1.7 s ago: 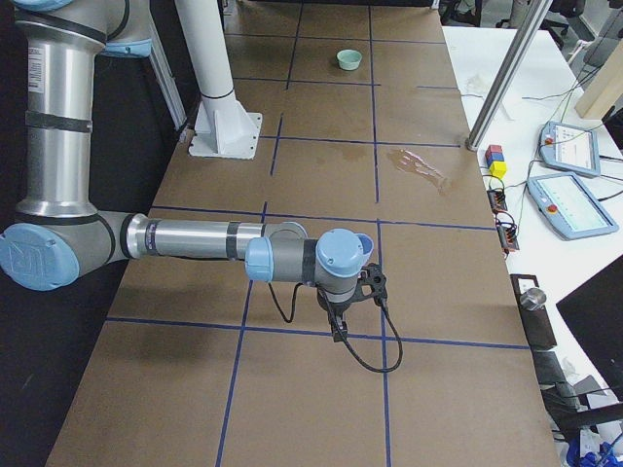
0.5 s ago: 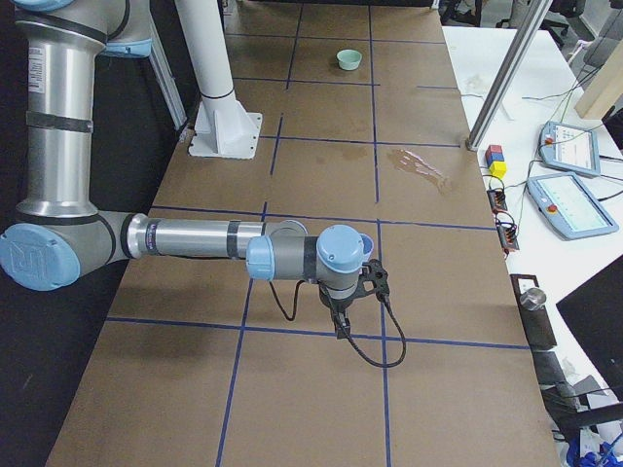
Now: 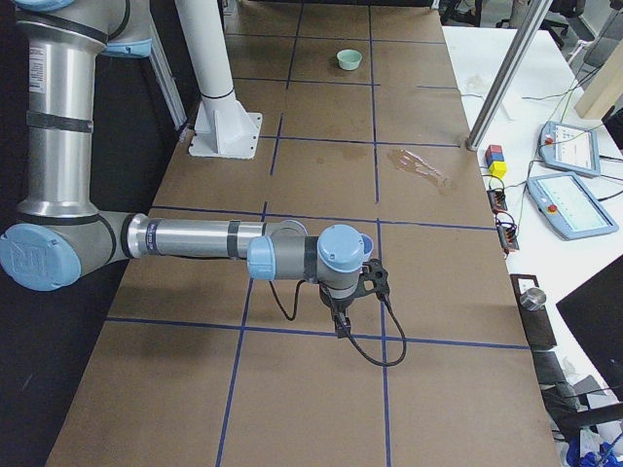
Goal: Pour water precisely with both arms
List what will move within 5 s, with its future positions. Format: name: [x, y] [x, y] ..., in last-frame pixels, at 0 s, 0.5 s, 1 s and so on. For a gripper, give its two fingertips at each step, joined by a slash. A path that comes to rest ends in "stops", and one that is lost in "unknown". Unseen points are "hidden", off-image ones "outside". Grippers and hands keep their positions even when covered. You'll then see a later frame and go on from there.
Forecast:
pale green bowl: [349, 59] [349, 59] [349, 59] [349, 59] [349, 59] [353, 61] [357, 64] [358, 81] [358, 105] [353, 126] [351, 133]
robot's left gripper: outside/[354, 5] [354, 26]/[354, 33] [350, 40]/[351, 47] [348, 47]/[349, 55] [346, 54]/[346, 60] [347, 60]/[347, 61] [353, 61]/[353, 62] [363, 75]/[363, 76] [355, 105]/[355, 105] [350, 127]/[350, 127] [350, 130]/[350, 131]

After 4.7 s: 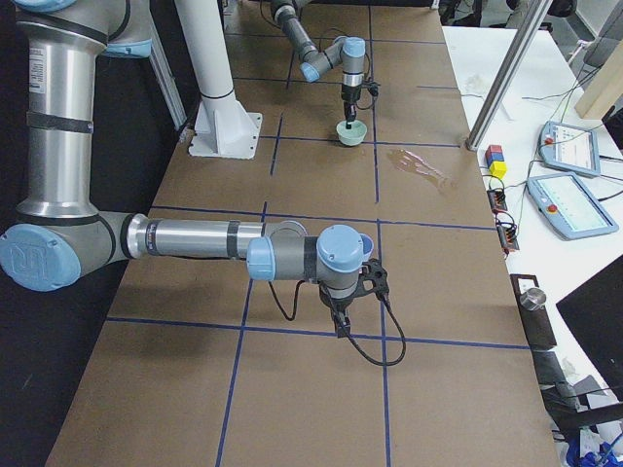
robot's left gripper: [350, 129]/[350, 130] [350, 129]/[350, 131] [353, 109]/[356, 119] [357, 73]/[359, 82] [362, 57]/[362, 66] stops
robot's right gripper: [332, 296]/[340, 330] [332, 296]/[340, 330] [333, 294]/[341, 328] [339, 283]/[347, 317] [350, 243]/[354, 274] [351, 217]/[355, 244] [340, 218]/[344, 243] [337, 217]/[339, 240] [335, 231]/[337, 254] [339, 241]/[341, 263] [343, 243]/[345, 265]

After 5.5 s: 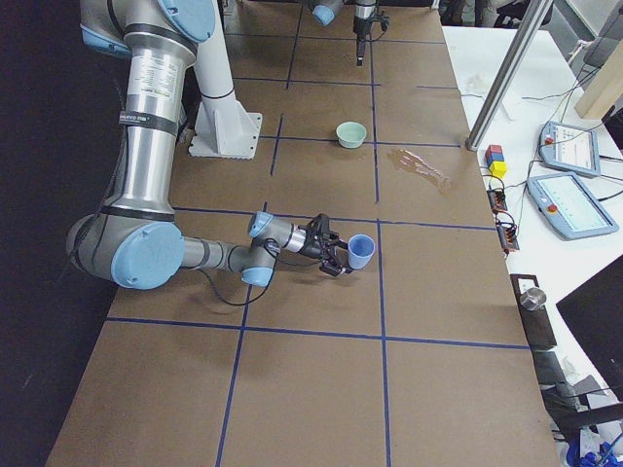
blue cup: [360, 251] [361, 250] [362, 250] [366, 249] [367, 242] [369, 236] [375, 214] [384, 186] [387, 162] [378, 149] [368, 136]
robot's right gripper: [351, 249]/[353, 271] [360, 243]/[362, 265] [363, 244]/[365, 265] [368, 244]/[369, 266] [369, 245]/[370, 265] [371, 237]/[373, 255] [377, 214]/[382, 230] [387, 187]/[393, 201] [392, 160]/[398, 171] [379, 143]/[385, 152] [371, 140]/[376, 143]

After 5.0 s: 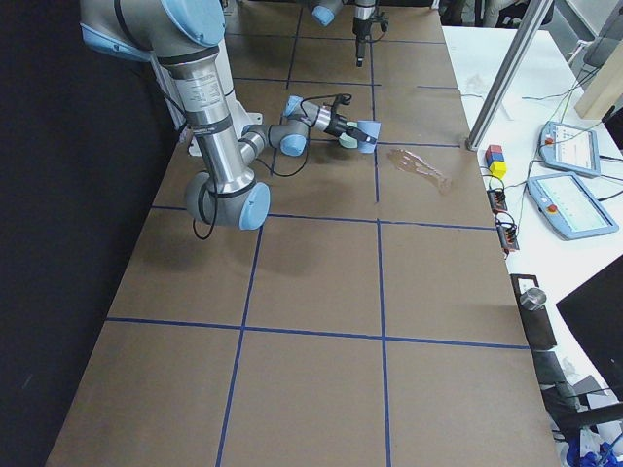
blue cup: [368, 136] [364, 132] [360, 129] [358, 129] [357, 129] [356, 128] [356, 128] [356, 127] [355, 126] [355, 122] [354, 118]
robot's right gripper: [371, 140]/[376, 143] [366, 139]/[373, 137] [363, 139]/[370, 133] [361, 140]/[369, 129] [360, 140]/[367, 127] [359, 139]/[367, 125] [359, 140]/[367, 124] [359, 140]/[367, 124] [359, 138]/[367, 122] [360, 133]/[367, 119] [356, 124]/[364, 121]

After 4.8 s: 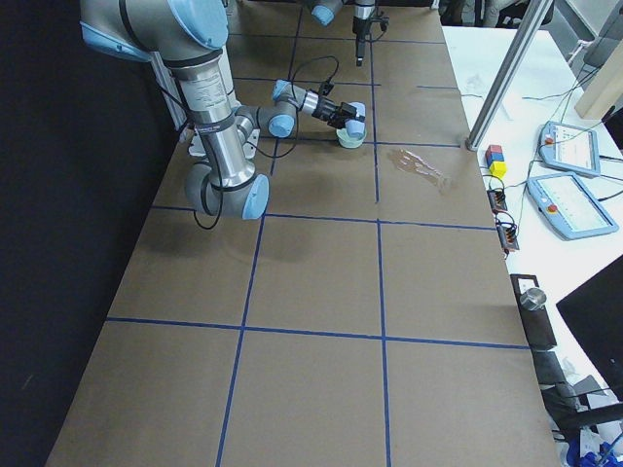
blue cup: [355, 120] [352, 114] [354, 123] [358, 139] [359, 179] [357, 206] [354, 227] [351, 243] [351, 247] stops
robot's right gripper: [357, 128]/[365, 121] [355, 118]/[361, 122] [357, 116]/[360, 128] [362, 140]/[365, 153] [364, 177]/[367, 192] [360, 212]/[364, 229] [357, 233]/[359, 251] [355, 240]/[358, 258] [355, 245]/[357, 263] stops

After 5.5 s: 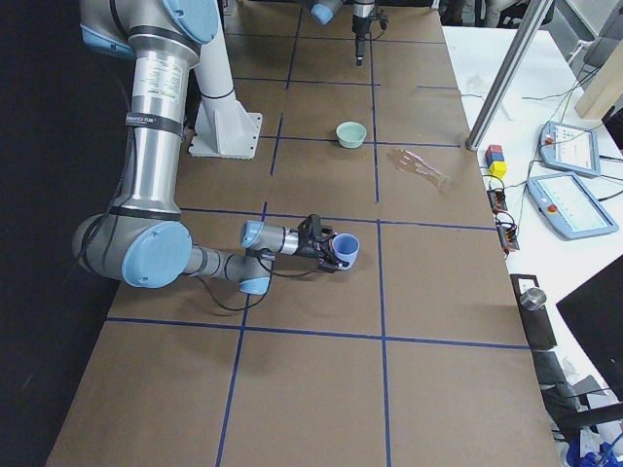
robot's left gripper: [359, 58]/[360, 66] [359, 58]/[360, 66] [358, 58]/[360, 66] [357, 60]/[359, 68] [354, 65]/[356, 74] [349, 77]/[352, 86] [346, 85]/[350, 94] [349, 93]/[353, 102] [350, 108]/[355, 117] [349, 119]/[354, 129] [346, 125]/[350, 133]
robot's right gripper: [346, 241]/[349, 265] [333, 246]/[337, 271] [320, 257]/[325, 283] [316, 265]/[322, 292] [332, 279]/[339, 308] [354, 291]/[361, 324] [361, 280]/[369, 313] [331, 275]/[336, 309] [316, 283]/[318, 318] stops

